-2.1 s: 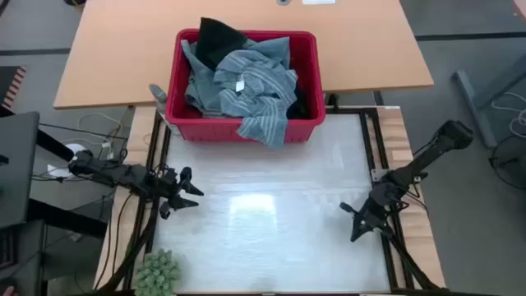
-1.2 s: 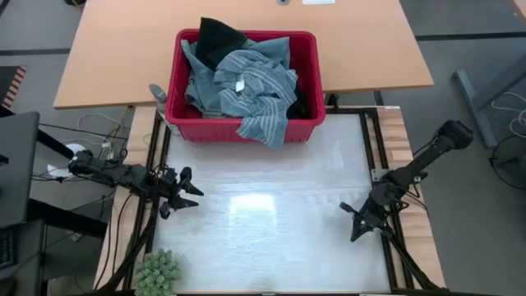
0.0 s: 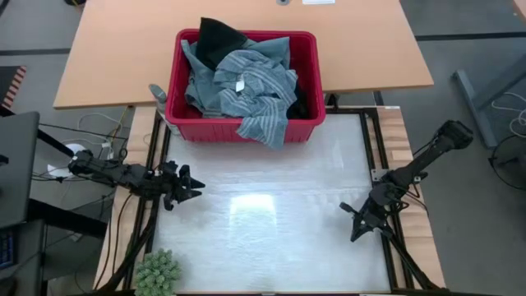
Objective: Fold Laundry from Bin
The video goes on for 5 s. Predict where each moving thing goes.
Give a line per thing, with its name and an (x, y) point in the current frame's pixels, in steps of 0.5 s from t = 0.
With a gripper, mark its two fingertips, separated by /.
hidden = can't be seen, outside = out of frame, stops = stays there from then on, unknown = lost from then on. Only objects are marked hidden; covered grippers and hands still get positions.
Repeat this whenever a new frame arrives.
robot's left gripper: (205, 186)/(202, 193) (203, 165)/(202, 169) (193, 154)/(189, 156) (202, 129)/(205, 138) (231, 104)/(241, 121) (219, 82)/(227, 98) (213, 61)/(221, 74) (213, 65)/(222, 75) (222, 56)/(228, 69) (225, 66)/(225, 67) (221, 47)/(221, 47)
robot's right gripper: (353, 242)/(351, 241) (335, 226)/(335, 225) (326, 207)/(326, 206) (331, 217)/(331, 216) (334, 213)/(333, 212) (335, 209)/(334, 208) (333, 197)/(333, 197) (328, 185)/(328, 184) (328, 182)/(327, 182) (327, 182)/(327, 182) (331, 137)/(331, 136)

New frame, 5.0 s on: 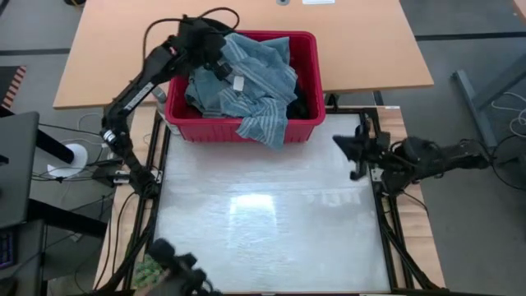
blue striped shirt: (257, 84) (256, 82) (256, 81) (251, 75) (238, 70) (230, 89) (226, 121) (223, 154) (221, 176) (222, 180) (224, 179)
robot's left gripper: (221, 47)/(221, 47) (223, 45)/(223, 45) (227, 44)/(227, 44) (219, 21)/(219, 21) (218, 22)/(218, 22) (175, 55)/(175, 55) (196, 150)/(196, 150) (193, 206)/(193, 206) (189, 255)/(189, 255) (201, 246)/(201, 246) (206, 240)/(206, 240)
robot's right gripper: (331, 137)/(331, 136) (299, 121)/(303, 113) (280, 96)/(289, 84) (271, 113)/(277, 100) (268, 117)/(275, 105) (288, 101)/(298, 89) (271, 144)/(274, 129) (259, 162)/(258, 147) (247, 180)/(244, 168) (238, 162)/(238, 150) (233, 160)/(234, 148)

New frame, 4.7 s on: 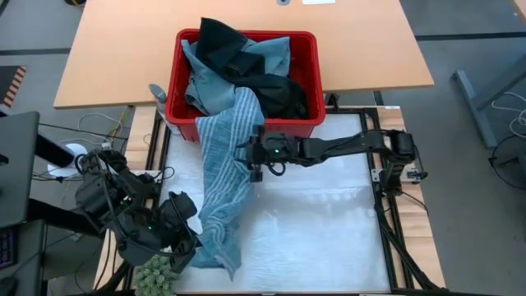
blue striped shirt: (223, 179) (224, 179) (230, 176) (236, 173) (269, 178) (278, 208) (304, 256) (329, 286) (261, 262) (269, 210) (272, 207)
robot's left gripper: (204, 243)/(204, 243) (207, 242)/(207, 242) (207, 242)/(207, 242) (210, 239)/(210, 239) (228, 232)/(228, 232) (223, 253)/(223, 253) outside outside (180, 233)/(180, 233) (212, 173)/(212, 173) (220, 223)/(220, 223)
robot's right gripper: (234, 159)/(235, 147) (233, 164)/(234, 152) (240, 165)/(242, 156) (255, 128)/(255, 127) (323, 95)/(323, 94) (351, 142)/(352, 141) (385, 220)/(385, 219) outside (344, 228)/(344, 227) (348, 150)/(348, 149) (329, 197)/(329, 196)

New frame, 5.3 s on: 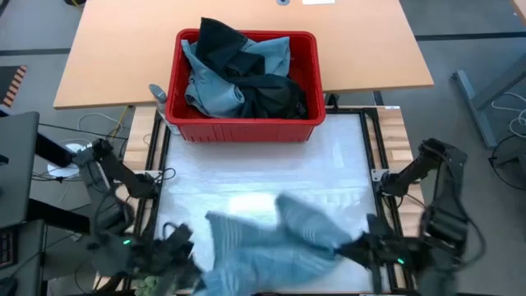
blue striped shirt: (270, 250) (282, 257) (262, 225) (263, 217) (265, 212) stops
robot's left gripper: (216, 283)/(216, 283) (213, 226)/(213, 226) (197, 182)/(197, 182) (193, 176)/(193, 176) (190, 166)/(196, 172) (214, 196)/(220, 208) (223, 228)/(225, 242) (231, 240)/(230, 254) (232, 249)/(231, 263) (233, 247)/(231, 261) (235, 244)/(233, 258)
robot's right gripper: (335, 251)/(335, 250) (340, 206)/(340, 206) (326, 188)/(326, 187) (320, 173)/(322, 171) (317, 164)/(322, 158) (327, 163)/(333, 153) (334, 210)/(335, 197) (326, 254)/(324, 241) (326, 264)/(323, 251) (319, 253)/(317, 242) (321, 244)/(320, 236)

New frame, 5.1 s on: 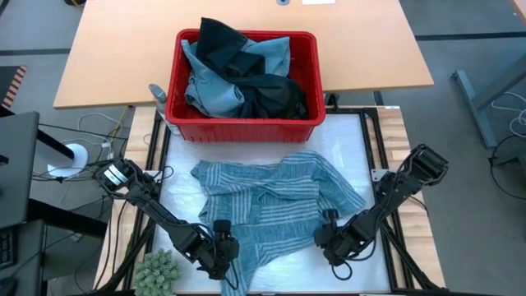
blue striped shirt: (268, 210) (266, 210) (266, 210) (266, 210) (266, 210) (266, 210) (267, 210) (275, 215) (284, 221) stops
robot's left gripper: (235, 244)/(234, 258) (232, 244)/(231, 258) (238, 235)/(239, 249) (237, 231)/(239, 245) (237, 230)/(239, 244) (237, 230)/(239, 244) (240, 232)/(242, 246) (236, 240)/(236, 254) (232, 250)/(230, 264) (226, 258)/(223, 272) (226, 261)/(224, 267)
robot's right gripper: (321, 240)/(320, 236) (291, 236)/(291, 236) (259, 217)/(259, 213) (278, 222)/(277, 210) (276, 254)/(273, 242) (275, 247)/(274, 237) (280, 236)/(280, 235) (316, 269)/(316, 269) (353, 281)/(353, 278) (359, 293)/(365, 279) (360, 294)/(366, 281)

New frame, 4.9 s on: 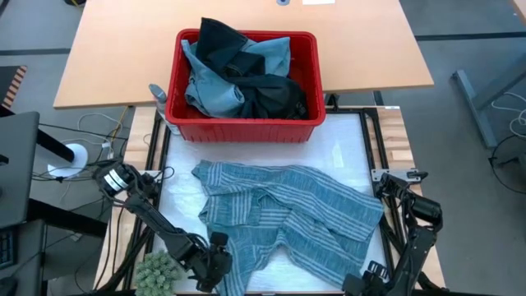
blue striped shirt: (285, 222) (281, 220) (279, 219) (278, 220) (278, 223) stops
robot's left gripper: (227, 260)/(224, 269) (206, 245)/(206, 245) (191, 237)/(191, 237) (187, 237)/(188, 240) (208, 203)/(211, 210) (225, 191)/(225, 198) (220, 185)/(220, 186) (205, 189)/(205, 189) (210, 191)/(210, 191) (231, 200)/(231, 200) (244, 222)/(244, 230)
robot's right gripper: (359, 294)/(365, 281) (346, 285)/(352, 271) (327, 280)/(334, 268) (337, 289)/(344, 278) (340, 291)/(347, 279) (340, 293)/(347, 282) (340, 293)/(347, 282) (340, 269)/(349, 258) (333, 212)/(342, 208) (313, 238)/(316, 230) (323, 238)/(326, 226)

